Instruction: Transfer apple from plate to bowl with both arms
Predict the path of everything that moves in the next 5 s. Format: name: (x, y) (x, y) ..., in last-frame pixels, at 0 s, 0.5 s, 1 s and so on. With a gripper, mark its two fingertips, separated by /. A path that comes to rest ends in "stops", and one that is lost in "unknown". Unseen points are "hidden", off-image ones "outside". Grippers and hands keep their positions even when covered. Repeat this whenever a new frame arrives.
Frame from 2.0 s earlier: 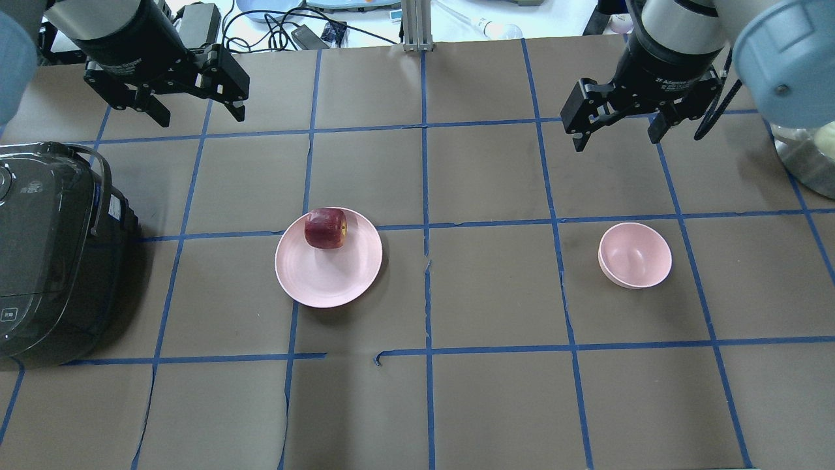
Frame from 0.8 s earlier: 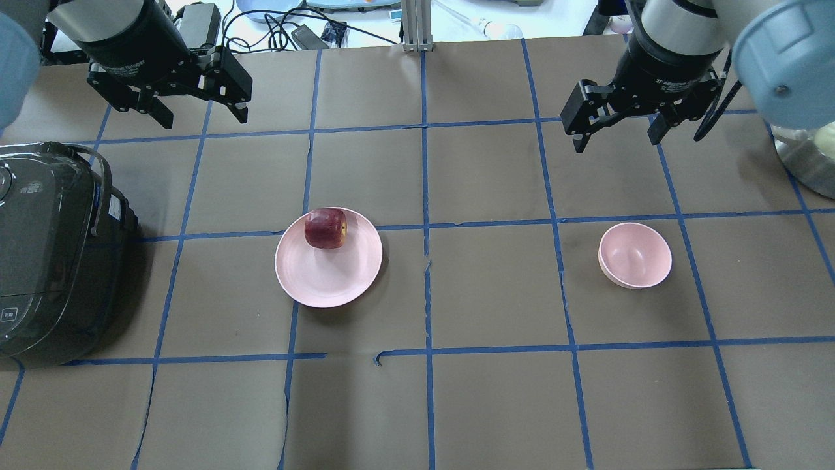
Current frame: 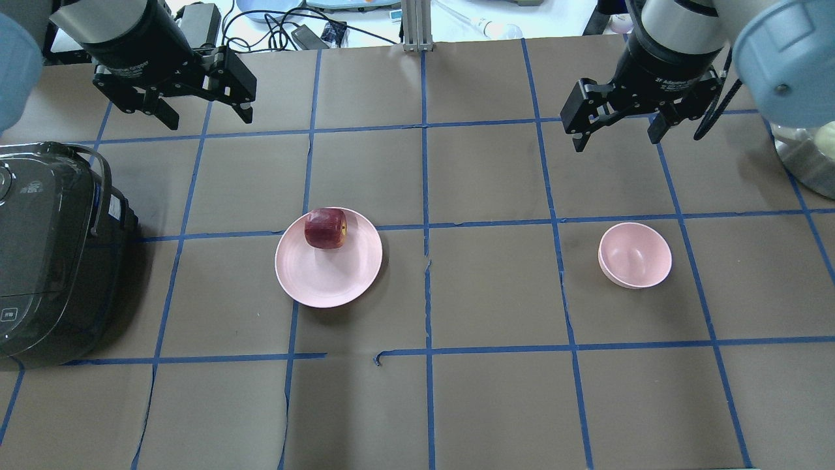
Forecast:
red apple: (326, 228) (326, 228) (326, 228) (326, 228) (326, 228) (326, 228) (326, 229) (326, 230) (325, 230) (324, 229) (314, 216)
small pink bowl: (634, 255) (634, 255) (634, 255) (634, 255) (634, 255) (634, 255) (634, 255) (634, 255) (610, 245) (555, 227) (513, 251)
robot's left gripper: (181, 124)/(248, 118) (183, 124)/(250, 117) (182, 125)/(248, 118) (191, 130)/(256, 123) (245, 175)/(298, 170) (288, 214)/(336, 212) (297, 219)/(343, 216) (299, 225)/(345, 223) (302, 228)/(346, 225) (308, 226)/(343, 225) (299, 215)/(335, 213)
robot's right gripper: (579, 146)/(648, 139) (579, 147)/(648, 140) (583, 146)/(651, 139) (595, 136)/(663, 130) (657, 139)/(714, 130) (644, 197)/(690, 184) (631, 236)/(671, 222) (632, 250)/(658, 241) (642, 240)/(644, 239) (582, 227)/(584, 227) (528, 250)/(530, 250)

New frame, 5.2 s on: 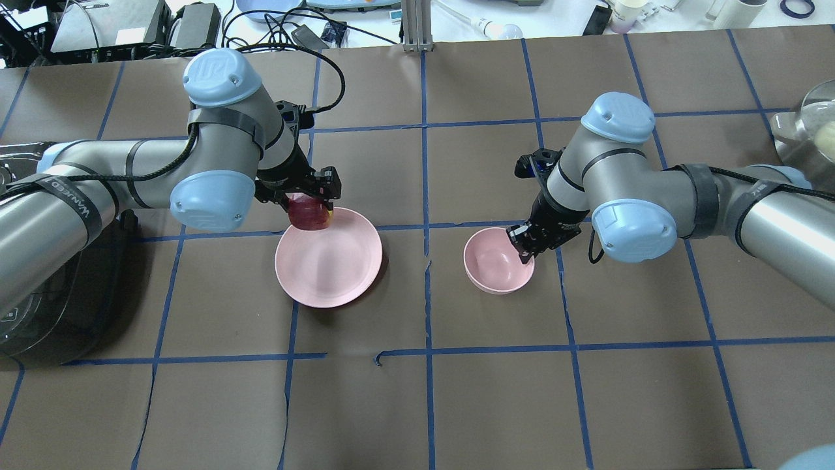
red apple: (311, 211) (321, 209) (353, 213) (414, 230) (479, 248) (496, 254) (502, 261) (502, 262) (502, 269) stops
robot's left gripper: (293, 209)/(331, 207) (301, 205)/(339, 203) (330, 209)/(368, 206) (398, 225)/(438, 217) (459, 247)/(498, 236) (478, 252)/(517, 240) (482, 260)/(521, 249) (481, 260)/(520, 250) (477, 260)/(526, 247) (469, 242)/(522, 232) (382, 199)/(439, 194)
robot's right gripper: (525, 258)/(527, 257) (522, 260)/(529, 259) (528, 230)/(571, 225) (597, 155)/(653, 156) (632, 130)/(692, 134) (641, 124)/(704, 127) (642, 125)/(705, 129) (639, 125)/(702, 129) (641, 124)/(704, 128) (651, 120)/(718, 124) (629, 122)/(697, 126)

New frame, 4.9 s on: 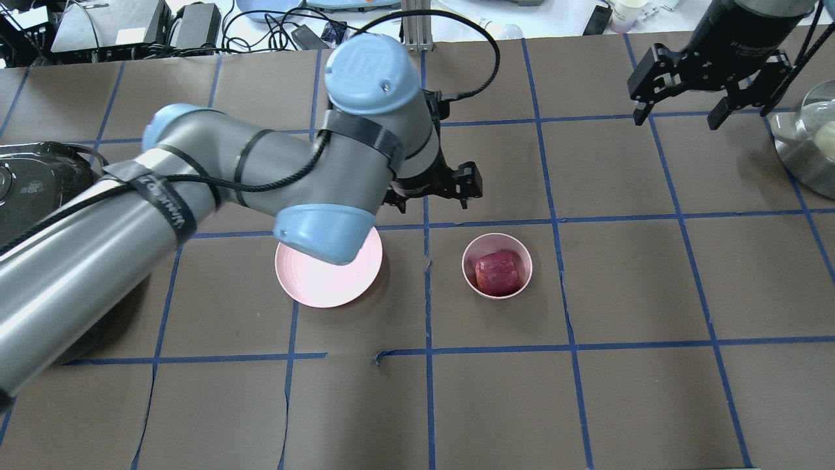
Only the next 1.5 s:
robot's left gripper: (406, 207)/(462, 202) (259, 163)/(322, 161) (189, 149)/(254, 146) (180, 145)/(247, 141)
robot's right gripper: (637, 121)/(706, 125) (584, 132)/(655, 136) (572, 137)/(643, 141) (572, 137)/(643, 141)

